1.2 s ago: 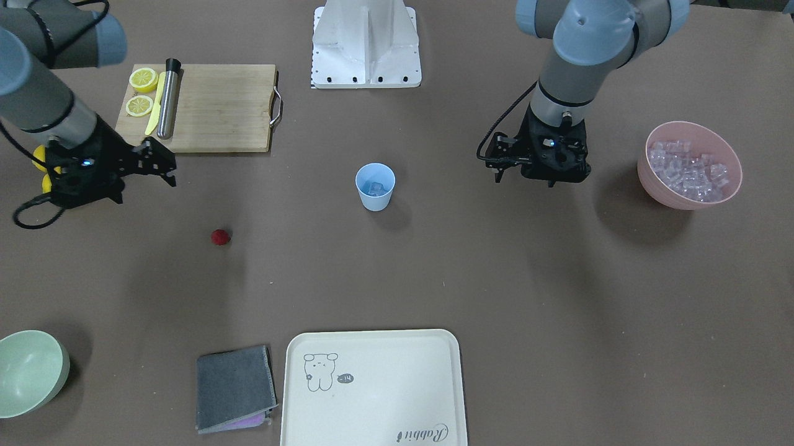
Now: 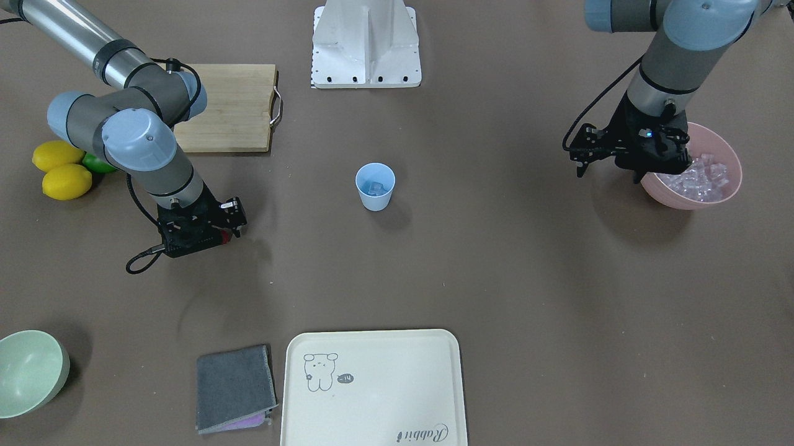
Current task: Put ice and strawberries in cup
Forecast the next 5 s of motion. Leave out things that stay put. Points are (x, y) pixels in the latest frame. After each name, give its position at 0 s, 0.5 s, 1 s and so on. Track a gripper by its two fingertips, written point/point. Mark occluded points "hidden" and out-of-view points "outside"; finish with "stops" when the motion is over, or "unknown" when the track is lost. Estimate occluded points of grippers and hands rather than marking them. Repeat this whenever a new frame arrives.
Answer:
red strawberry: (221, 237) (235, 229) (254, 219) (302, 196) (351, 173) (369, 177) (374, 193) stops
robot's left gripper: (632, 181)/(581, 175) (634, 181)/(582, 175) (669, 186)/(615, 179) (748, 191)/(691, 181) (752, 190)/(695, 179) (753, 188)/(696, 178) (753, 189)/(696, 179) (757, 187)/(700, 180) outside/(751, 178) outside outside
robot's right gripper: (238, 237)/(202, 248) (233, 240)/(218, 245) (266, 222)/(250, 226) (341, 184)/(326, 187) (373, 171)/(358, 174) (378, 174)/(363, 177) (388, 182)/(363, 187) (342, 169)/(294, 177) (159, 172)/(102, 185) outside outside

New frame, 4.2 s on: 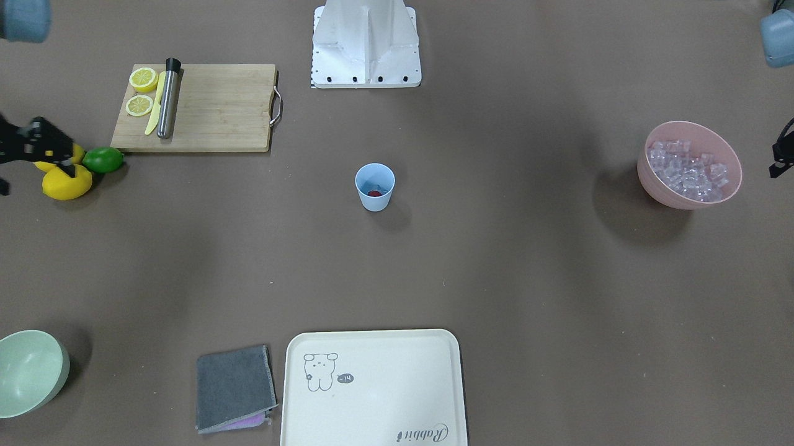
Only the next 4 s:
robot's left gripper: outside/(774, 174) outside outside outside outside outside stops
robot's right gripper: (74, 178)/(13, 195) outside outside outside outside outside outside stops

